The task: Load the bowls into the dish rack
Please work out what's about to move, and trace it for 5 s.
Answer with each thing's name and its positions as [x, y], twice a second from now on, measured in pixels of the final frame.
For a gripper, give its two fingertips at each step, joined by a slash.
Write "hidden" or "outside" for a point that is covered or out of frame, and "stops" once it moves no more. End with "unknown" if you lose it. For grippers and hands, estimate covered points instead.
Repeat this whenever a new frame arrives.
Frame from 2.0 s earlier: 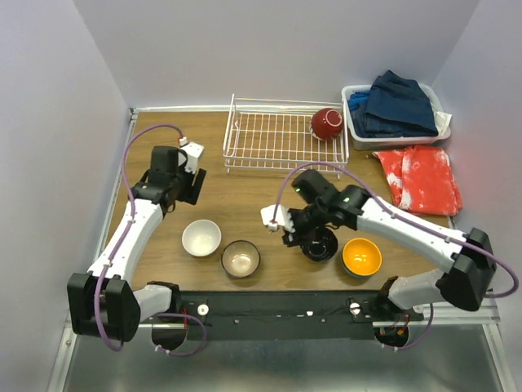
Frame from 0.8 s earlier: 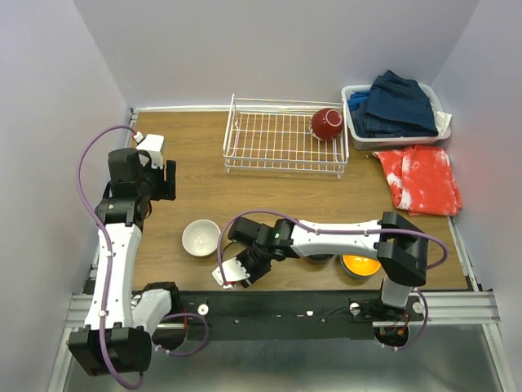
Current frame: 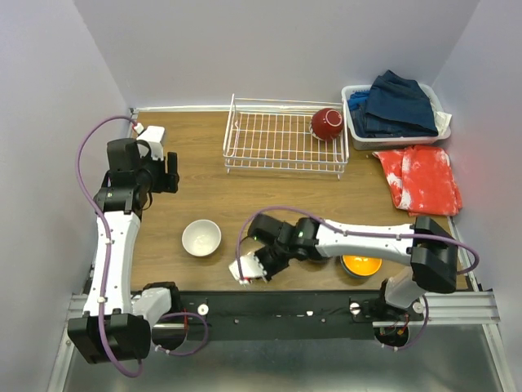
dark patterned bowl: [255, 252] [246, 188] [259, 147] [276, 140] [278, 138] [278, 135] [276, 132] [276, 131] [285, 131] [279, 127] [268, 125]
robot's left gripper: [156, 173]/[178, 177] [170, 169]/[190, 173] [188, 138]/[203, 142] [237, 123]/[250, 131] [237, 117]/[250, 123] [246, 125]/[258, 131] [247, 127]/[260, 133] [254, 132]/[266, 139] [266, 128]/[278, 135] [261, 132]/[273, 139] [230, 109]/[246, 117]
robot's right gripper: [263, 267]/[263, 267] [247, 186]/[247, 186] [262, 143]/[262, 143] [280, 132]/[280, 132] [279, 129]/[279, 129] [279, 128]/[279, 128] [277, 126]/[277, 126] [278, 127]/[278, 127] [284, 130]/[286, 133] [290, 126]/[290, 126] [266, 121]/[266, 121]

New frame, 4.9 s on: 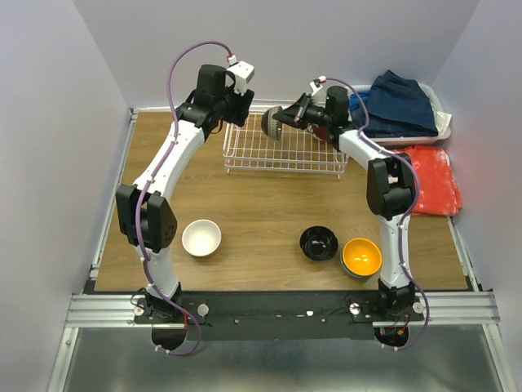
dark patterned bowl: [272, 122] [256, 134] [262, 132] [271, 134] [282, 137] [286, 138] stops
beige bowl with black interior: [319, 243] [319, 243] [319, 243] [319, 243] [319, 243] [319, 243] [319, 243] [319, 243] [315, 235] [300, 205] [287, 156]
robot's left gripper: [232, 106]/[248, 115] [227, 117]/[243, 125] [227, 116]/[243, 124] [232, 116]/[247, 124] [233, 115]/[249, 123] [218, 113]/[237, 121] [198, 137]/[218, 146] [178, 148]/[199, 157] [171, 152]/[193, 160] [177, 149]/[198, 157] [187, 127]/[207, 134]
robot's right gripper: [273, 118]/[273, 118] [259, 128]/[259, 128] [269, 127]/[270, 128] [281, 136]/[283, 138] [287, 136]/[291, 139] [301, 160]/[308, 154] [315, 245]/[315, 230] [325, 263]/[323, 247] [324, 267]/[323, 251] [305, 236]/[305, 236] [273, 167]/[273, 167]

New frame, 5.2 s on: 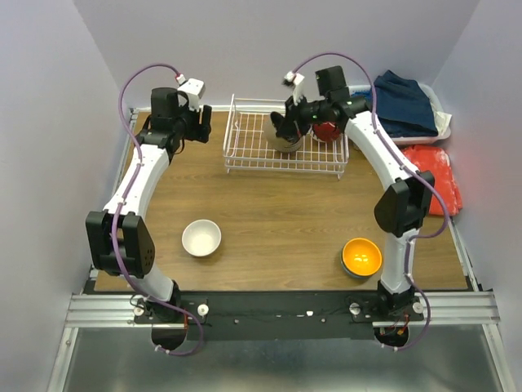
dark patterned bowl: [286, 138] [286, 138] [290, 137] [292, 137] [296, 137] [298, 137] [299, 139] [302, 140] hidden hidden hidden
beige bowl with black interior: [281, 133] [262, 122] [266, 130] [269, 132] [273, 131] [280, 131] [291, 135] [300, 139] [312, 144] [325, 147] [327, 146]
robot's left gripper: [191, 122]/[211, 128] [221, 109]/[237, 118] [234, 114]/[248, 123] [246, 125]/[255, 132] [248, 131]/[256, 136] [258, 126]/[267, 131] [272, 121]/[281, 127] [289, 121]/[298, 127] [298, 126]/[308, 133] [315, 129]/[325, 137] [317, 125]/[329, 134]
robot's right gripper: [275, 135]/[275, 135] [267, 117]/[267, 117] [271, 124]/[271, 124] [273, 126]/[273, 126] [277, 125]/[277, 125] [282, 127]/[284, 129] [318, 107]/[323, 109] [317, 120]/[323, 121] [321, 119]/[327, 120] [327, 122]/[333, 123] [333, 119]/[341, 120]

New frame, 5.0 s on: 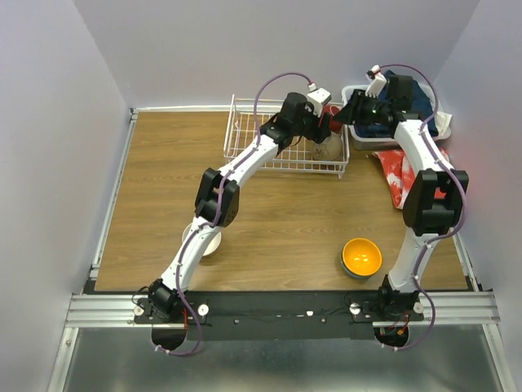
orange bowl: [361, 256] [361, 256] [361, 256] [361, 256] [361, 256] [361, 256] [361, 256] [361, 256] [362, 255] [355, 238] [354, 235]
blue bowl: [360, 261] [360, 261] [360, 261] [360, 261] [360, 261] [360, 261] [360, 261] [360, 261] [360, 259] [354, 242] [352, 238]
robot's left gripper: [317, 125]/[329, 134] [320, 126]/[333, 135] [271, 74]/[290, 83] [181, 175]/[203, 189] [160, 205]/[180, 219] [158, 204]/[178, 218] [157, 204]/[177, 217] [156, 202]/[176, 215] [156, 200]/[176, 213] [156, 196]/[176, 209] [156, 192]/[176, 205]
robot's right gripper: [333, 119]/[341, 120] [337, 117]/[345, 118] [345, 122]/[353, 121] [341, 178]/[348, 168] [354, 232]/[360, 222] [360, 263]/[362, 250] [351, 280]/[356, 260] [342, 268]/[352, 255] [343, 261]/[348, 254] [345, 250]/[345, 250] [348, 241]/[348, 241]

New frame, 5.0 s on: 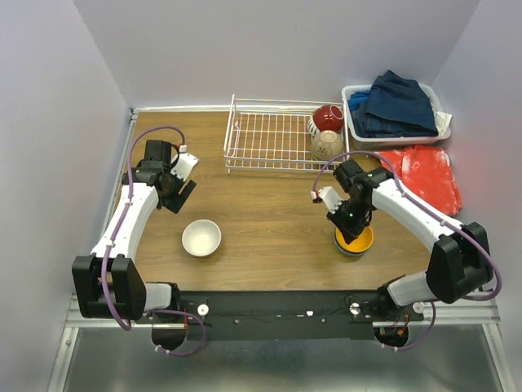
orange bowl: [354, 235] [354, 235] [354, 235] [353, 235] [353, 228] [344, 199] [307, 148] [277, 118] [265, 107] [263, 111] [267, 113]
robot's left gripper: [156, 193]/[176, 206] [158, 172]/[178, 185] [158, 175]/[179, 188] [159, 176]/[179, 189] [161, 176]/[180, 188] [167, 160]/[185, 172] [180, 142]/[197, 154] [187, 149]/[205, 157] [190, 167]/[207, 175] [190, 161]/[207, 168] [192, 159]/[208, 166]
robot's right gripper: [347, 242]/[347, 242] [345, 241]/[353, 229] [336, 242]/[342, 233] [336, 242]/[339, 238] [342, 240]/[342, 240] [342, 217]/[342, 217] [300, 152]/[300, 152] [281, 105]/[281, 105] [266, 107]/[266, 107] [266, 114]/[266, 114] [268, 115]/[268, 115]

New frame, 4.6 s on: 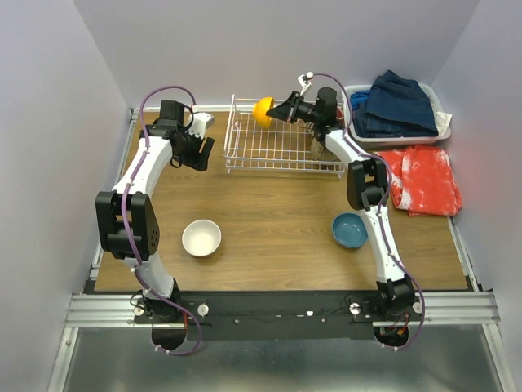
orange bowl: [263, 112] [268, 113] [273, 115] [286, 123] [292, 128] stops
white bowl: [201, 238] [201, 238] [201, 238] [201, 238] [201, 238] [201, 238] [201, 238] [204, 237] [207, 236] [250, 121] [248, 111]
robot's left gripper: [191, 161]/[207, 168] [194, 157]/[210, 165] [198, 158]/[214, 165] [201, 154]/[217, 161] [185, 146]/[204, 155] [154, 183]/[176, 190] [112, 209]/[138, 207] [98, 215]/[126, 207] [100, 215]/[127, 207] [148, 164]/[170, 167] [188, 137]/[206, 144]
robot's right gripper: [266, 114]/[266, 114] [269, 115]/[269, 115] [278, 119]/[280, 119] [296, 107]/[303, 109] [304, 134]/[313, 130] [265, 195]/[266, 181] [230, 239]/[225, 228] [215, 258]/[208, 248] [214, 251]/[214, 251] [236, 133]/[236, 133] [247, 113]/[247, 113]

